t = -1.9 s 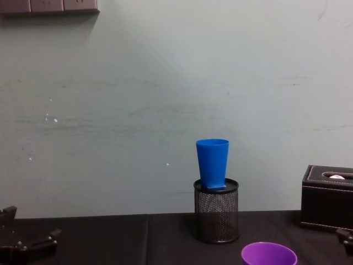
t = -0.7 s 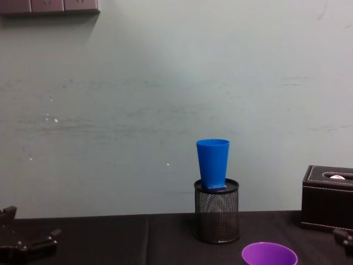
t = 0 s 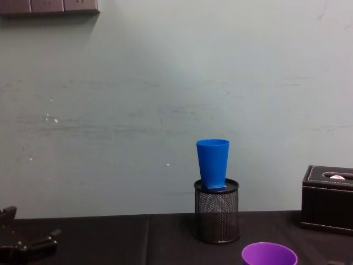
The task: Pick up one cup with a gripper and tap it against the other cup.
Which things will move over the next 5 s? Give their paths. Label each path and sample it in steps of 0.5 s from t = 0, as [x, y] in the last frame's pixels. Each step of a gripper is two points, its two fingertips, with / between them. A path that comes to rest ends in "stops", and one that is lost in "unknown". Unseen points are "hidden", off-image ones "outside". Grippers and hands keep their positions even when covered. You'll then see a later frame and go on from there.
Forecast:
purple plastic cup: [269, 261] [269, 261] [269, 261] [269, 261] [270, 260] [266, 244] [259, 198] [253, 164] [249, 148] [246, 139] [247, 140]
robot's right gripper: outside outside/[295, 264] outside/[271, 252] outside/[266, 250] outside/[263, 252] [244, 256]/[260, 234] [235, 179]/[251, 164] [230, 154]/[246, 142] [227, 137]/[243, 127] [224, 128]/[240, 118] [225, 129]/[241, 119]

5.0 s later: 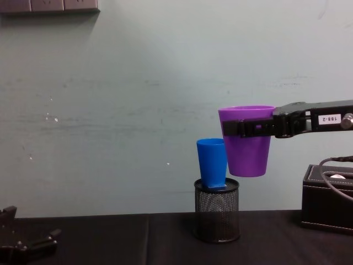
purple plastic cup: [247, 140] [247, 141] [247, 141] [247, 141] [242, 149] [230, 149] [221, 143] [219, 142] [219, 139] [218, 137] [218, 136]
robot's right gripper: [225, 129]/[241, 119] [225, 129]/[241, 120] [225, 129]/[241, 120] [225, 129]/[241, 120] [222, 134]/[238, 123] [210, 142]/[227, 132] [202, 132]/[220, 124] [200, 133]/[219, 126] [200, 130]/[219, 122] [201, 129]/[219, 121] [201, 126]/[219, 119]

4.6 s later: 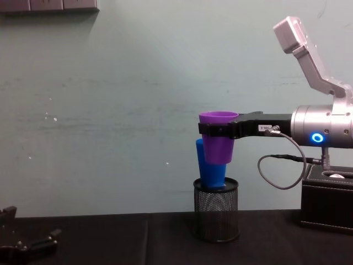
robot's right gripper: [201, 128]/[219, 121] [200, 126]/[219, 119] [200, 125]/[218, 118] [199, 124]/[217, 116] [199, 124]/[218, 117] [200, 124]/[218, 117] [200, 124]/[218, 117] [200, 124]/[218, 117] [200, 124]/[218, 117] [200, 124]/[218, 117] [198, 121]/[216, 115]

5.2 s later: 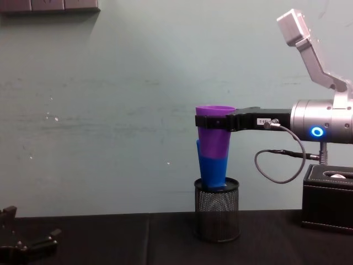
purple plastic cup: [215, 131] [215, 132] [220, 130] [223, 134] [236, 164] [241, 195] [245, 225] [248, 256] stops
robot's right gripper: [197, 121]/[215, 115] [198, 121]/[216, 115] [202, 120]/[219, 113] [202, 122]/[219, 115] [215, 146]/[231, 134] [229, 211]/[245, 191] [227, 254]/[241, 230] [227, 264]/[242, 242] outside/[244, 239] [223, 257]/[243, 226] [240, 201]/[271, 183]

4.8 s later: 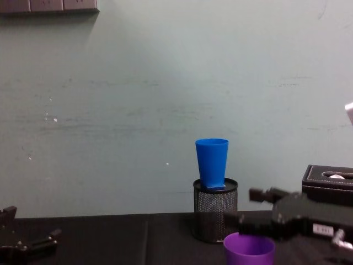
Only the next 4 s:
robot's right gripper: [225, 218]/[249, 195] [264, 205]/[299, 191] [265, 214]/[301, 199] stops

